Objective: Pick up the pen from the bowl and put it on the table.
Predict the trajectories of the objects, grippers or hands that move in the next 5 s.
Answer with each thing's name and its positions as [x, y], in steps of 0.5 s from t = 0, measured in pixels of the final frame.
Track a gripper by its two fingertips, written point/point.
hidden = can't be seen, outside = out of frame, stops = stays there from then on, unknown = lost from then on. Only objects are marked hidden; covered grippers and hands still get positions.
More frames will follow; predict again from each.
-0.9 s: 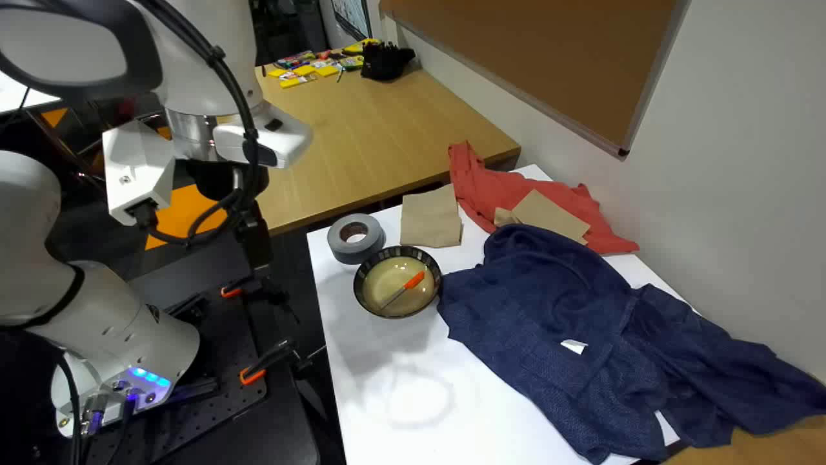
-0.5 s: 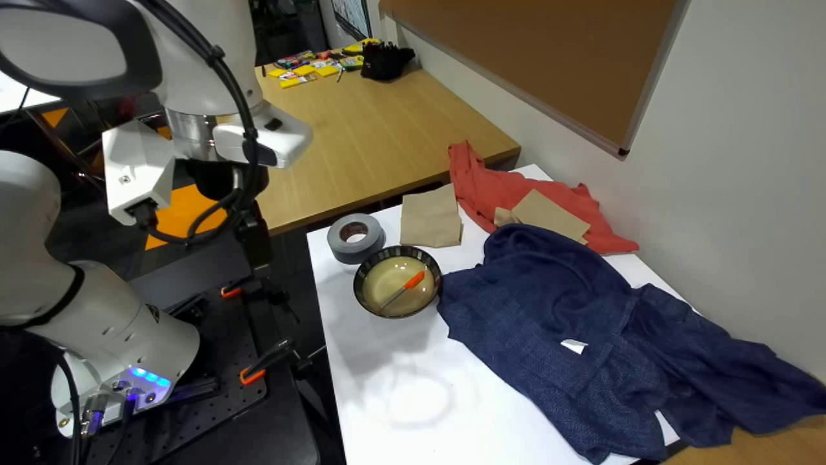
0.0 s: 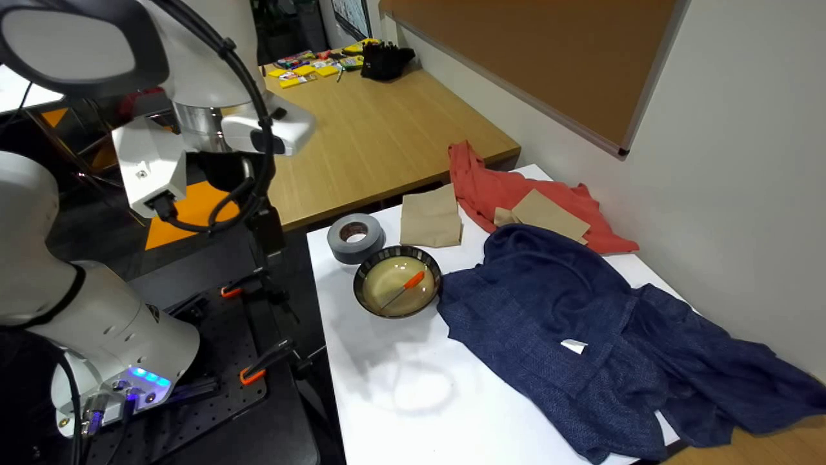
gripper: [275, 261]/[253, 224] [321, 218]/[294, 192] [361, 212]/[335, 192] [368, 240]/[344, 218] [369, 242]/[345, 220] [388, 252]/[363, 232] [408, 270]/[383, 251] [415, 288]/[391, 268] [417, 298]/[393, 278] [413, 301]/[399, 289] [410, 293]/[406, 290]

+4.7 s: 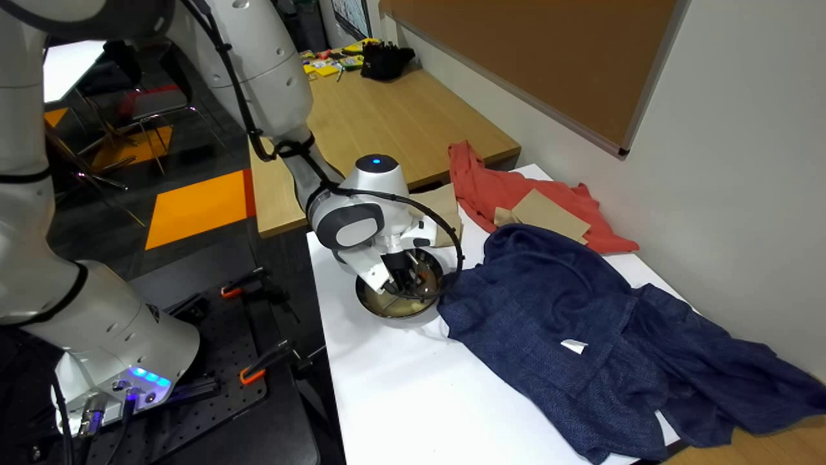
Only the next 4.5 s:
gray pen with orange cap: [405, 291] [414, 288] [424, 284] [433, 282] [445, 294] [449, 304] [454, 334] [458, 365] [460, 390] [460, 389]
gripper: [411, 297]/[403, 290] [407, 286]/[404, 283] [407, 269]/[404, 265] [439, 289]/[438, 283] [448, 299]/[448, 293] [450, 309]/[450, 303] [467, 345]/[467, 338] [460, 371]/[460, 365] [458, 387]/[461, 368] [458, 389]/[465, 346]

